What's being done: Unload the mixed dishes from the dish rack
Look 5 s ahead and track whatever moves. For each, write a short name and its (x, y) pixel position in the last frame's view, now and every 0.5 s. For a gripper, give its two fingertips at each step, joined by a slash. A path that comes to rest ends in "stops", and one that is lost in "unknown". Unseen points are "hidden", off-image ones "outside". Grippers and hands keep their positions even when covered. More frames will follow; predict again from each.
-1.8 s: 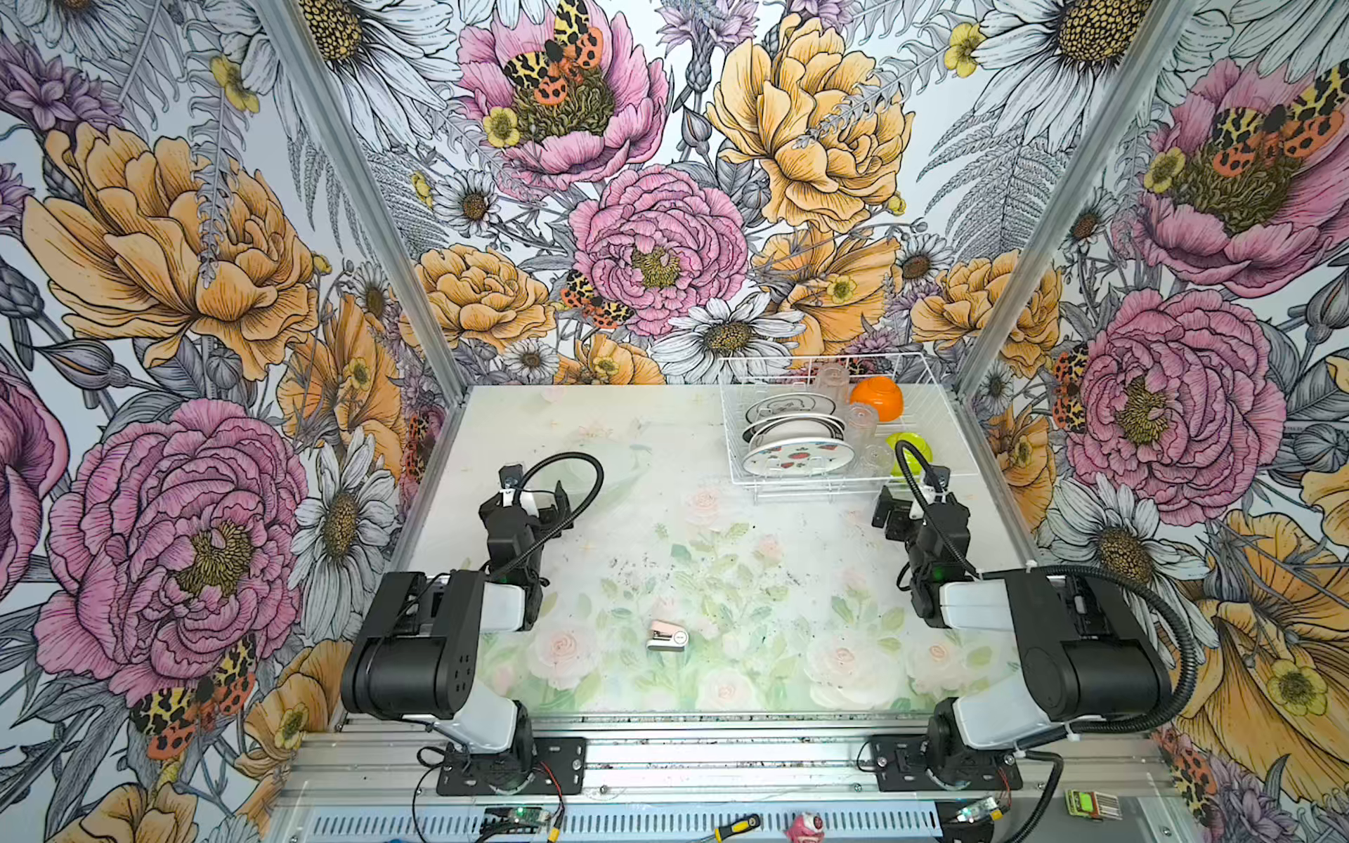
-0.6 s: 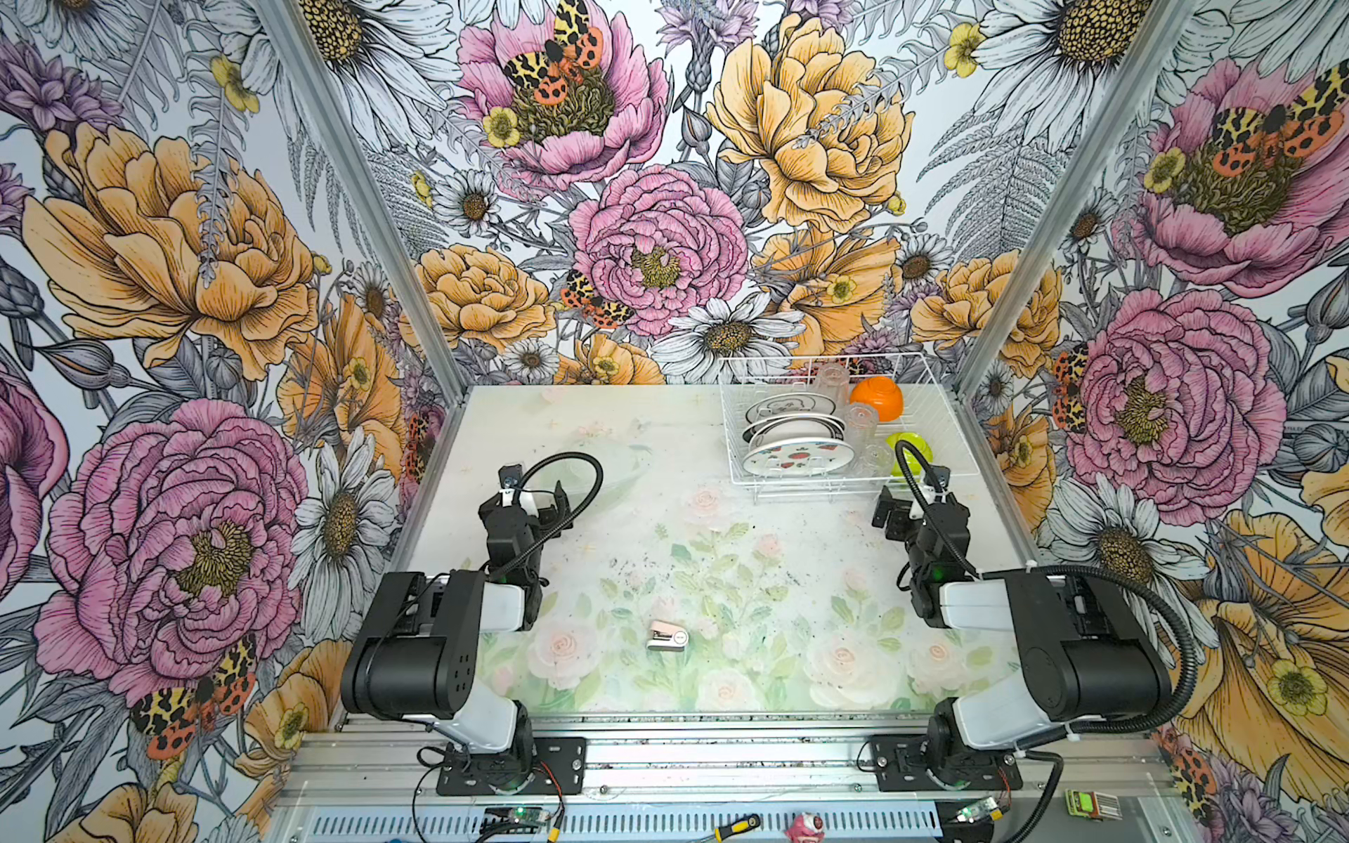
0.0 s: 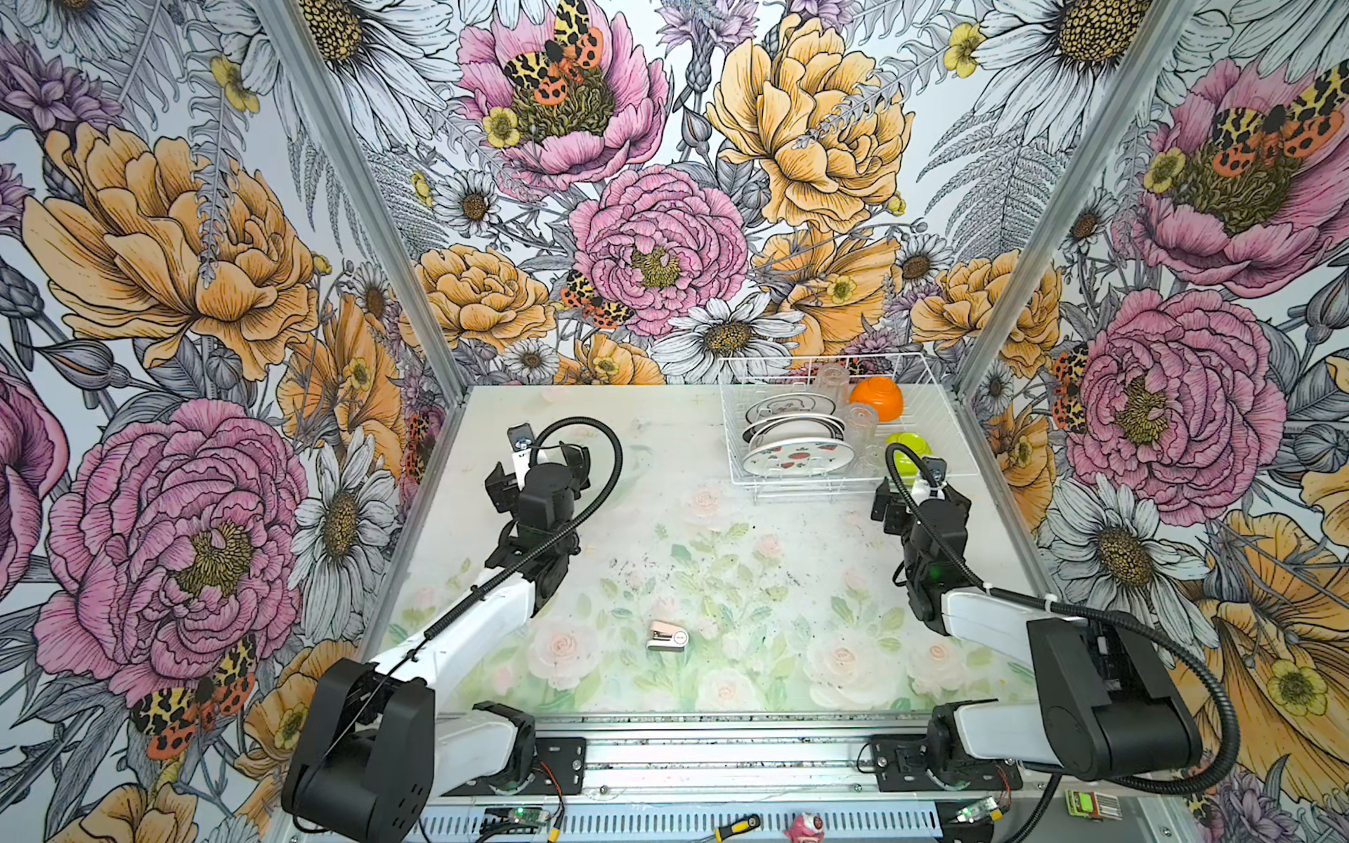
white wire dish rack: (837, 428) (837, 428) (837, 428) (837, 428) (837, 428) (828, 431) (782, 449) (742, 466) (706, 483) stops
watermelon pattern plate: (799, 457) (799, 457) (799, 457) (799, 457) (799, 457) (789, 461) (744, 483) (702, 501) (662, 516) stops
green and red rimmed plate: (795, 436) (795, 436) (795, 436) (795, 436) (795, 436) (785, 440) (738, 457) (698, 475) (662, 491) stops
white plate with thin dark rim: (790, 413) (790, 413) (790, 413) (790, 413) (790, 413) (780, 415) (734, 432) (694, 448) (658, 464) stops
orange bowl: (875, 398) (875, 398) (875, 398) (875, 398) (875, 398) (868, 403) (829, 418) (796, 432) (767, 445) stops
lime green bowl: (906, 453) (906, 453) (906, 453) (906, 453) (906, 453) (898, 460) (857, 478) (821, 496) (788, 512) stops
pinkish translucent cup: (830, 384) (830, 384) (830, 384) (830, 384) (830, 384) (824, 387) (782, 406) (746, 422) (715, 436) stops
clear glass: (858, 430) (858, 430) (858, 430) (858, 430) (858, 430) (849, 433) (807, 451) (770, 468) (736, 485) stops
left gripper: (498, 466)/(565, 445) (592, 456)/(658, 437) (693, 438)/(737, 440) (719, 434)/(746, 442) (734, 435)/(747, 443) (725, 443)/(734, 448) (677, 472)/(686, 476) (632, 498)/(641, 502) (590, 523)/(599, 527) stops
right gripper: (881, 485)/(936, 485) (879, 465)/(928, 471) (857, 491)/(868, 527) (854, 509)/(864, 548) (855, 520)/(864, 560) (854, 515)/(864, 554) (845, 521)/(857, 554) (838, 519)/(850, 550) (833, 514)/(843, 544) (831, 519)/(841, 545) (841, 524)/(844, 546)

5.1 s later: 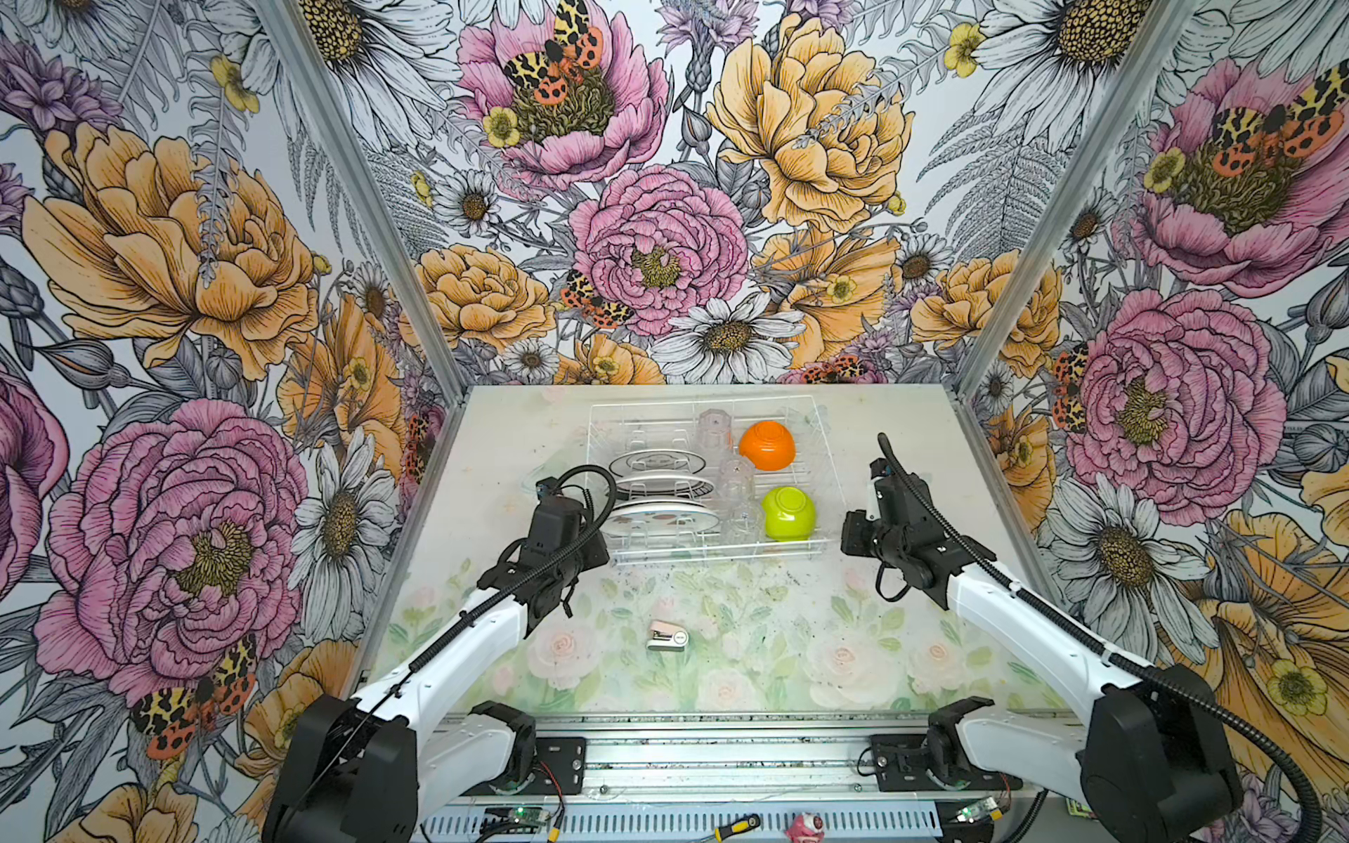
white wire dish rack: (706, 483) (712, 489) (711, 497) (710, 502) (710, 502) (710, 502) (710, 502) (710, 505) (714, 513) stops
green and red rimmed plate: (662, 491) (666, 497) (662, 506) (660, 512) (660, 512) (660, 512) (660, 512) (657, 516) (657, 522) stops
white plate with thin dark rim: (658, 464) (662, 470) (659, 479) (658, 485) stops
orange bowl: (767, 445) (774, 453) (771, 459) (769, 464) (769, 464) (769, 464) (769, 464) (772, 469) (781, 483) hidden hidden
lime green bowl: (788, 512) (795, 523) (793, 530) (793, 535) hidden hidden hidden hidden (790, 567) stops
pinkish translucent cup: (715, 436) (721, 443) (718, 449) (717, 453) (717, 453) (717, 453) (717, 453) (718, 456) (725, 461) stops
left gripper: (592, 529)/(601, 533) (599, 542)/(609, 546) (606, 558)/(618, 572) (615, 567)/(625, 594) stops
right gripper: (843, 525)/(845, 546) (849, 540)/(849, 561) (843, 545)/(848, 573) (815, 542)/(831, 577) (733, 545)/(759, 570) (690, 546)/(714, 564) (677, 544)/(697, 559) (682, 544)/(694, 554) (695, 548)/(702, 555) (714, 543)/(720, 549) (731, 525)/(735, 531)

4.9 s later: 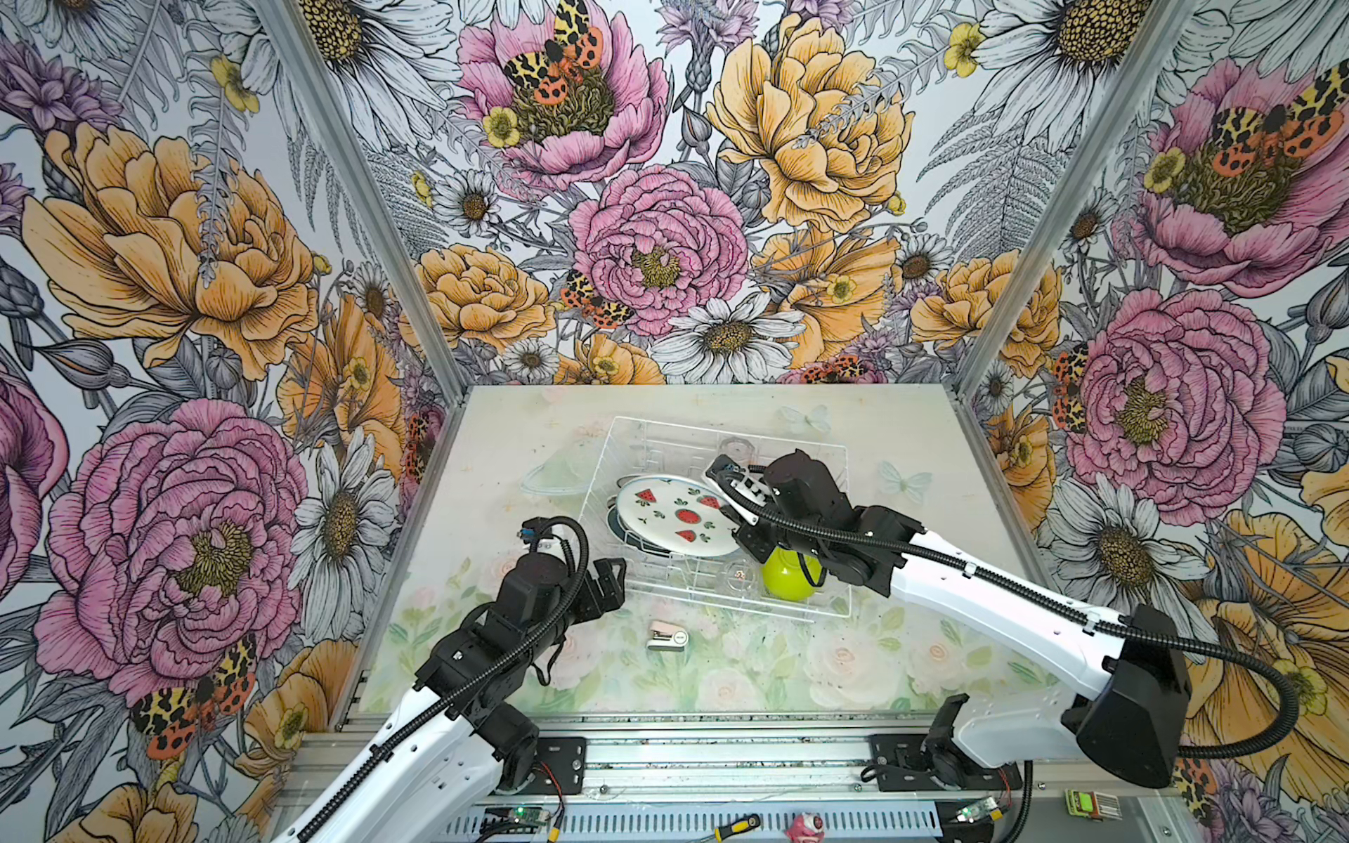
watermelon pattern plate: (679, 516) (683, 504) (693, 488) (706, 467) (712, 458) (715, 447) (712, 439) (703, 434) (706, 423) stops
left gripper: (622, 561)/(622, 594) (624, 552)/(624, 586) (627, 536)/(628, 573) (633, 519)/(635, 557) (647, 487)/(651, 523) (670, 469)/(675, 497) (683, 456)/(686, 476) (675, 447)/(677, 459) (659, 436)/(661, 442) stops
right gripper: (731, 529)/(736, 535) (727, 499)/(731, 506) (738, 489)/(741, 495) (750, 473)/(752, 479) (756, 466)/(758, 473) (759, 461)/(760, 467) (757, 457)/(757, 463) (748, 453)/(748, 459) stops

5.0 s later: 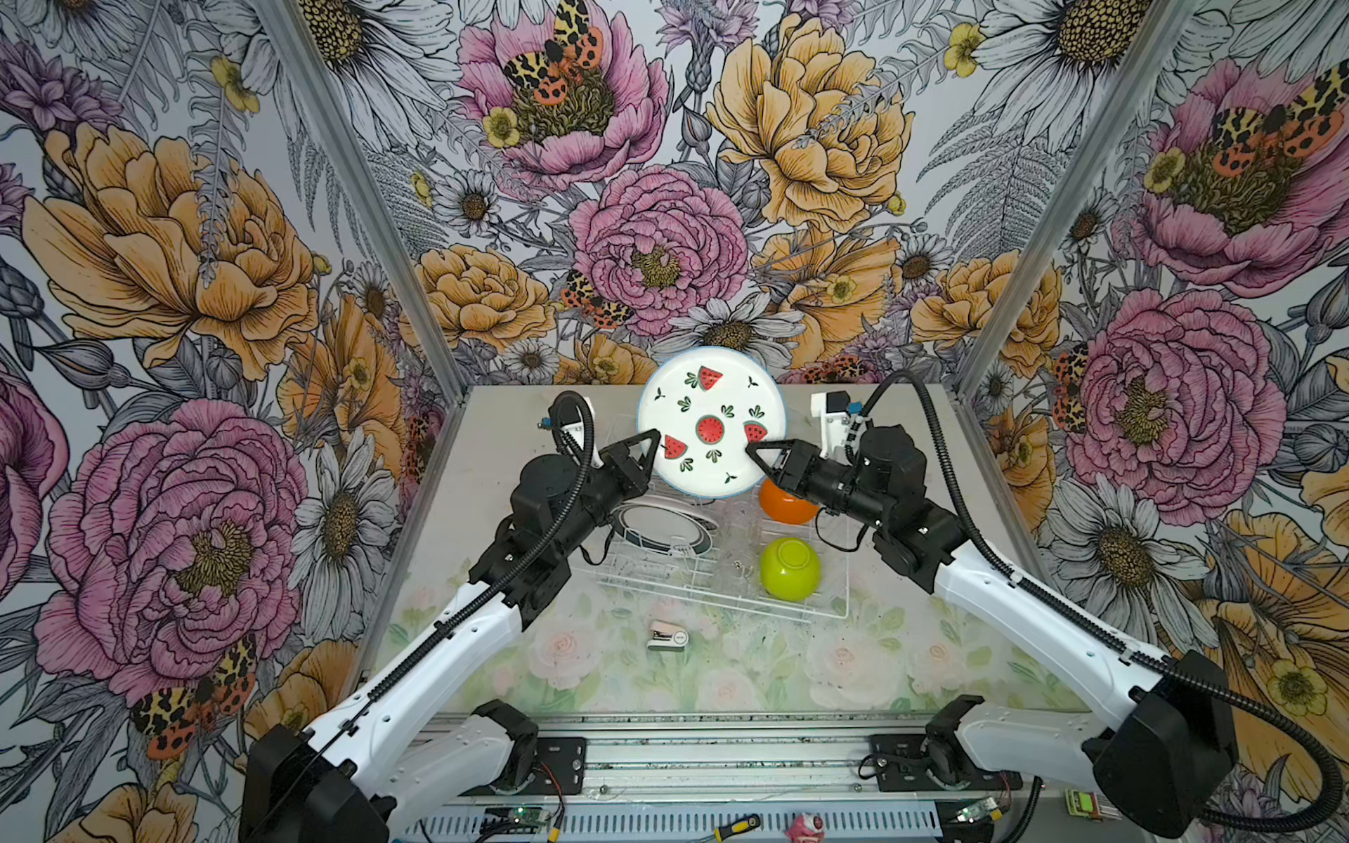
watermelon pattern plate: (710, 421) (712, 437) (704, 441) (669, 432) (602, 434) (535, 452) (527, 477) (531, 491) (534, 497) stops
left gripper: (655, 432)/(658, 438) (657, 441)/(659, 447) (649, 443)/(651, 450) (618, 439)/(620, 445) (558, 451)/(561, 457) (498, 478)/(503, 484) (494, 501)/(499, 508) (499, 514)/(504, 520) (506, 518)/(510, 525) (506, 512)/(510, 525) (511, 497)/(517, 516)
right gripper: (746, 445)/(746, 451) (740, 452)/(742, 462) (740, 453)/(746, 470) (746, 450)/(754, 472) (750, 461)/(760, 485) (752, 477)/(765, 502) stops

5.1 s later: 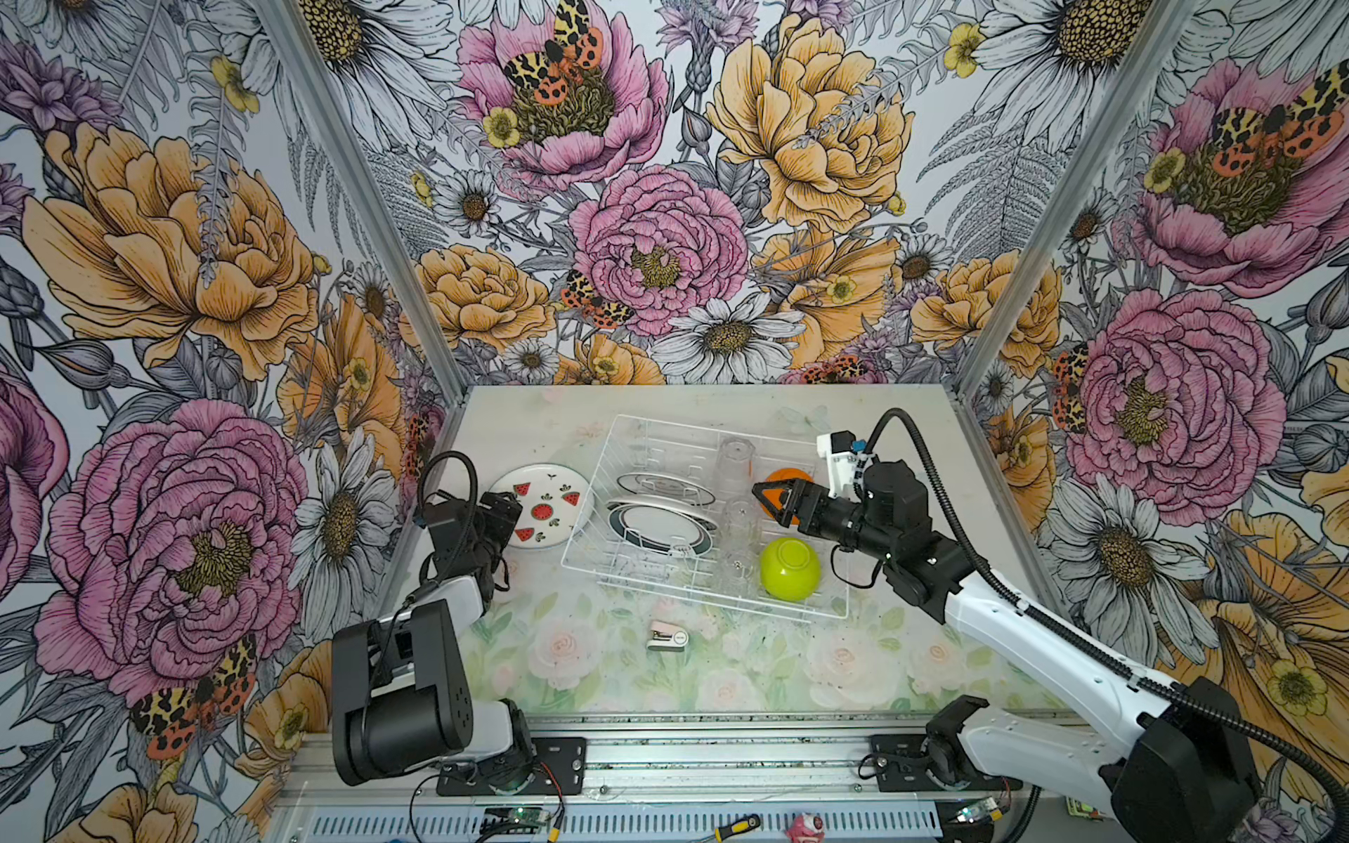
left gripper: (512, 493)/(519, 514) (512, 491)/(520, 512) (527, 487)/(540, 512) (541, 504)/(554, 537) (559, 522)/(568, 563) (580, 529)/(583, 579) (583, 531)/(585, 580) stops
right gripper: (752, 485)/(765, 508) (752, 487)/(765, 510) (752, 487)/(765, 510) (738, 504)/(753, 529) (706, 514)/(725, 539) (686, 530)/(705, 555) (676, 533)/(696, 559) stops

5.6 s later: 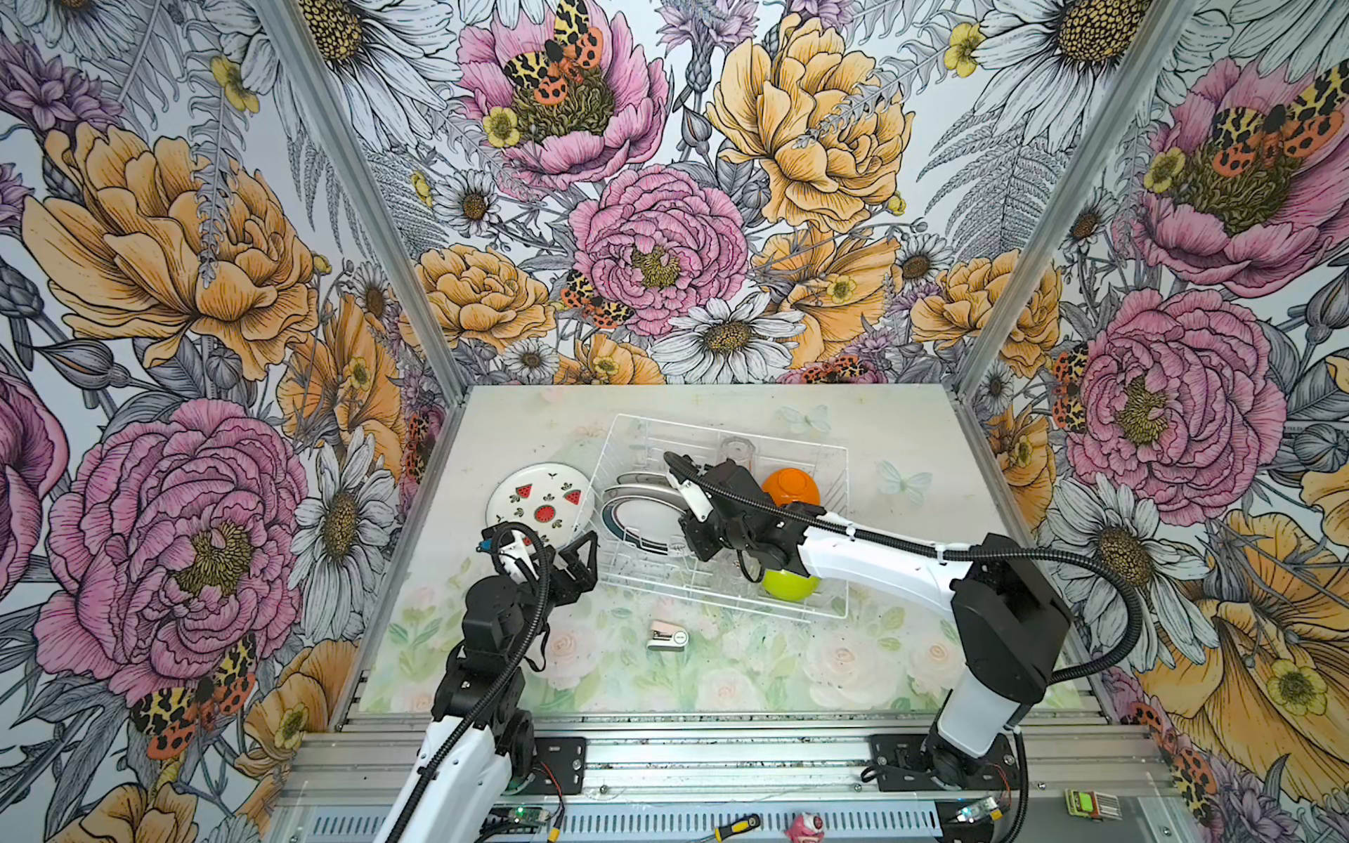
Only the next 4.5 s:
green and red rimmed plate: (655, 523) (655, 516) (655, 497) (659, 496) (653, 489) (645, 482) (652, 468) (664, 453) stops
left gripper: (594, 531)/(594, 580) (594, 531)/(594, 580) (594, 531)/(594, 580) (594, 531)/(594, 580) (595, 532)/(595, 580) (596, 533)/(596, 580) (606, 526)/(603, 575) (617, 516)/(612, 569) (630, 506)/(622, 561) (641, 499)/(630, 554)
right gripper: (681, 523)/(694, 546) (685, 525)/(694, 542) (694, 508)/(700, 521) (695, 504)/(702, 517) (691, 498)/(698, 509) (686, 490)/(692, 499) (693, 479)/(698, 487) (704, 467)/(707, 475) stops

